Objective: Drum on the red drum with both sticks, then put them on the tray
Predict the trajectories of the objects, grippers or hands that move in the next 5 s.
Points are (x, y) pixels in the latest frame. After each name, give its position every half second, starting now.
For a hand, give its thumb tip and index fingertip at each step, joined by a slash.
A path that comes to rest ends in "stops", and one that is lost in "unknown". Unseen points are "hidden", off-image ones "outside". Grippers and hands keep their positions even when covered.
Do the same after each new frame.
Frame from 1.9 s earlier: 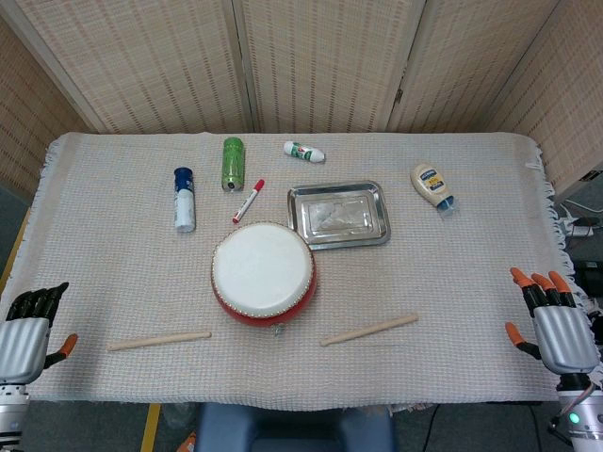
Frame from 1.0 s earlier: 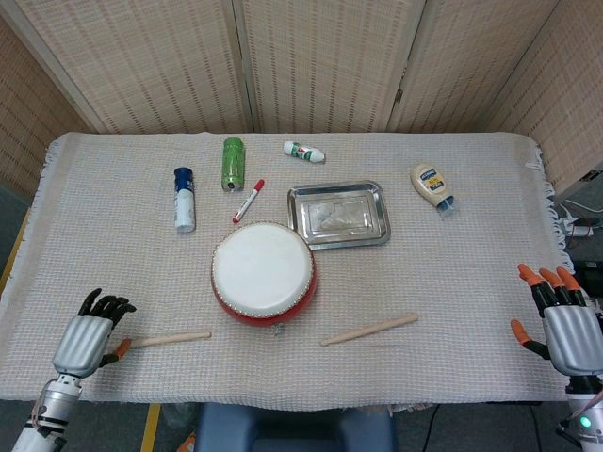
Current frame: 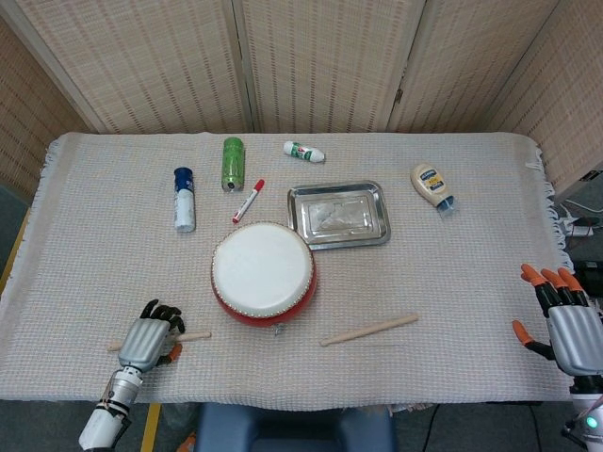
wooden drumstick: (158, 341) (157, 333) (149, 315) (132, 297) (122, 301) (123, 310) (126, 315) (125, 321) (128, 319) (131, 312) (134, 309)
left robot hand: (179, 346)/(182, 330) (178, 336)/(178, 323) (157, 312)/(158, 303) (122, 288)/(138, 287) (115, 283)/(135, 293) (136, 297)/(144, 309) (157, 312)/(153, 318) (167, 319)/(157, 321) (173, 320)/(159, 322) (169, 315)/(156, 320) (156, 309)/(146, 315)
right robot hand: (515, 322)/(524, 266) (515, 323)/(525, 266) (513, 323)/(523, 266) (514, 320)/(524, 263) (516, 318)/(527, 260) (518, 316)/(529, 258) (519, 317)/(530, 258) (520, 318)/(532, 260) (522, 318)/(535, 260) (520, 319)/(532, 261) (498, 326)/(501, 278)

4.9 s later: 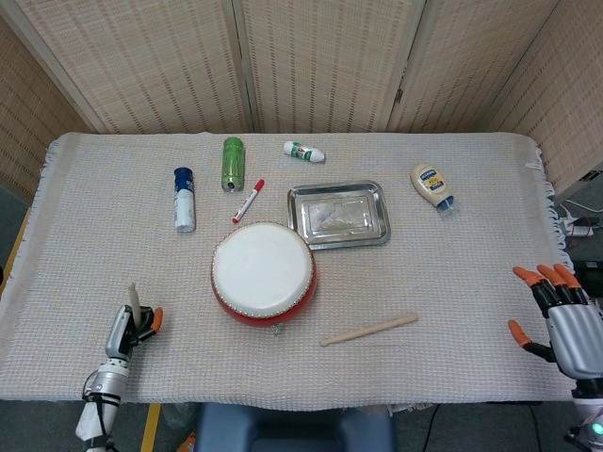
wooden drumstick: (136, 309) (126, 310) (121, 313) (120, 315) (119, 316) (116, 316) (119, 318) (119, 320) (119, 322) (122, 324) (123, 326)
wooden drumstick: (369, 330) (369, 330) (369, 330) (369, 330) (369, 328) (369, 306) (385, 283) (391, 270) (392, 269) (391, 272) (386, 276)
left robot hand: (159, 310)/(149, 315) (142, 305)/(132, 311) (129, 304)/(121, 310) (125, 307)/(118, 313) (124, 309)/(117, 314) (123, 308)/(115, 314) (126, 310)/(118, 315) (127, 314)/(118, 317) (127, 316)/(118, 319) stops
right robot hand: (511, 322)/(515, 269) (446, 340)/(444, 311) (389, 347)/(378, 329) (364, 343)/(351, 326) (358, 340)/(350, 329) (359, 312)/(357, 299) (384, 278)/(378, 266) (392, 267)/(380, 263) (385, 277)/(374, 274) (376, 292)/(368, 286) (367, 302)/(366, 295)

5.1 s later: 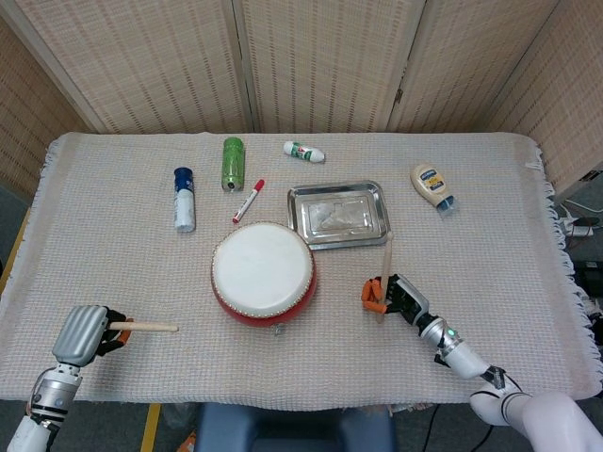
wooden drumstick: (123, 326) (123, 325) (130, 319) (158, 296) (182, 273) (188, 262) (187, 259) (191, 263) stops
wooden drumstick: (385, 277) (392, 278) (391, 271) (377, 261) (344, 248) (325, 245) (329, 247) (329, 243) (334, 245) (336, 243) (331, 246)
left robot hand: (130, 319)/(121, 322) (129, 319)/(121, 321) (136, 313)/(127, 315) (159, 288)/(151, 289) (181, 268)/(175, 266) (187, 258)/(181, 256) (186, 255)/(180, 253) (190, 260)/(184, 258) stops
right robot hand: (366, 303)/(366, 297) (378, 298)/(375, 293) (384, 294)/(378, 288) (376, 281)/(370, 272) (349, 265)/(342, 256) (330, 261)/(323, 252) (335, 263)/(328, 254) (336, 260)/(328, 250) (340, 262)/(333, 252) (341, 260)/(333, 251) (337, 263)/(329, 254)

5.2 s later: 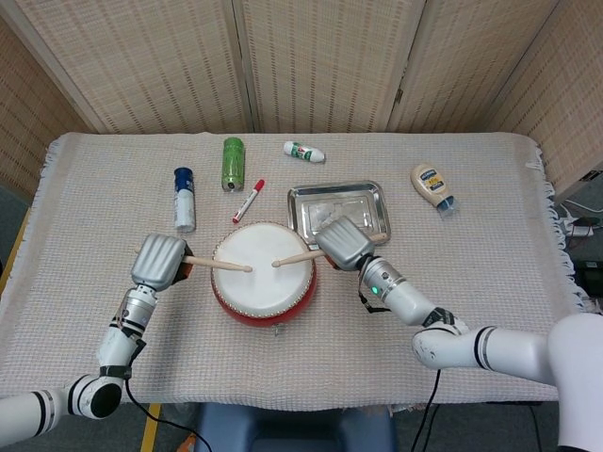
wooden drumstick: (193, 260) (193, 259) (194, 263) (193, 259) (194, 262) (182, 255) (171, 260) (160, 260) (150, 257) (148, 257) (165, 259)
wooden drumstick: (330, 250) (333, 249) (326, 247) (334, 250) (331, 247) (334, 249) (346, 236) (367, 217) (350, 214) (329, 221) (330, 225)
left robot hand: (191, 256)/(186, 254) (191, 255)/(186, 253) (191, 259)/(186, 257) (191, 256)/(185, 254) (192, 259)/(186, 257) (181, 252)/(175, 250) (170, 256)/(165, 254) (158, 256)/(152, 254) (148, 255)/(141, 252) (148, 254)/(141, 252) (164, 255)/(157, 252)
right robot hand: (335, 267)/(328, 258) (338, 266)/(331, 256) (332, 264)/(324, 254) (339, 267)/(332, 257) (337, 264)/(330, 255) (339, 266)/(332, 257) (350, 253)/(343, 243) (368, 234)/(363, 223) (354, 229)/(351, 215) (346, 228)/(338, 205) (338, 232)/(325, 200)

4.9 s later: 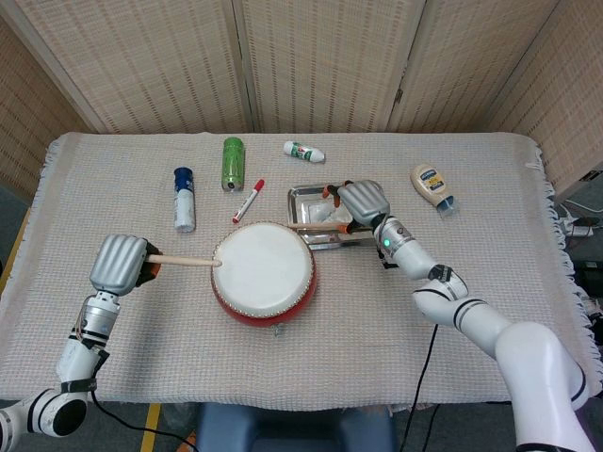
wooden drumstick: (161, 260) (182, 254) (202, 250) (218, 250) (226, 251) (227, 252) (227, 254) (227, 252) (229, 249) (230, 249) (234, 254)
left robot hand: (160, 255)/(153, 253) (180, 252)/(174, 247) (200, 250)/(195, 244) (215, 250)/(210, 243) (221, 251)/(216, 244) (224, 251)/(218, 244) (224, 253)/(219, 246) (225, 253)/(222, 243) (224, 254)/(229, 235) (223, 255)/(228, 228) (218, 255)/(222, 210)
right robot hand: (339, 227)/(325, 195) (333, 251)/(324, 219) (308, 269)/(301, 237) (273, 276)/(268, 244) (261, 271)/(259, 243) (253, 271)/(252, 252) (253, 268)/(252, 253) (256, 264)/(254, 249) (259, 261)/(258, 246) (262, 259)/(260, 244) (265, 255)/(263, 241)

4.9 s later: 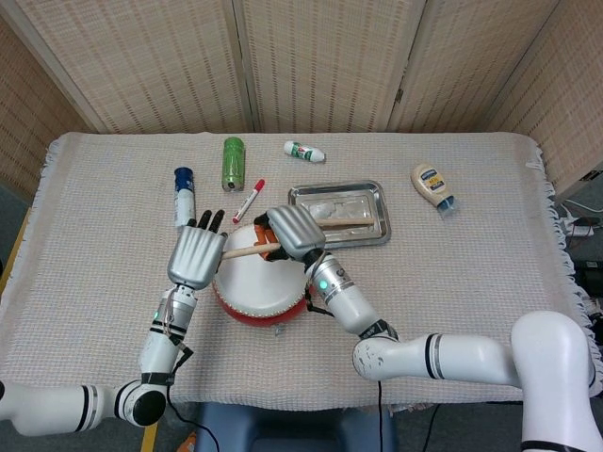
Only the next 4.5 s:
wooden drumstick: (232, 254) (241, 251) (260, 245) (285, 239) (336, 220) (351, 205) (340, 209) (333, 219) (332, 219) (327, 212)
left robot hand: (220, 256)/(222, 212) (213, 251)/(222, 202) (204, 248)/(214, 196) (191, 244)/(195, 192) (177, 247)/(179, 194) (166, 248)/(166, 194) (163, 249)/(161, 195) (160, 252)/(159, 197) (159, 253)/(158, 199) (154, 254)/(151, 199)
right robot hand: (264, 256)/(262, 241) (271, 253)/(269, 238) (285, 246)/(283, 232) (320, 236)/(319, 222) (368, 224)/(368, 209) (381, 216)/(383, 202) (368, 219)/(371, 206) (357, 223)/(359, 209) (359, 220)/(362, 203) (377, 206)/(377, 183)

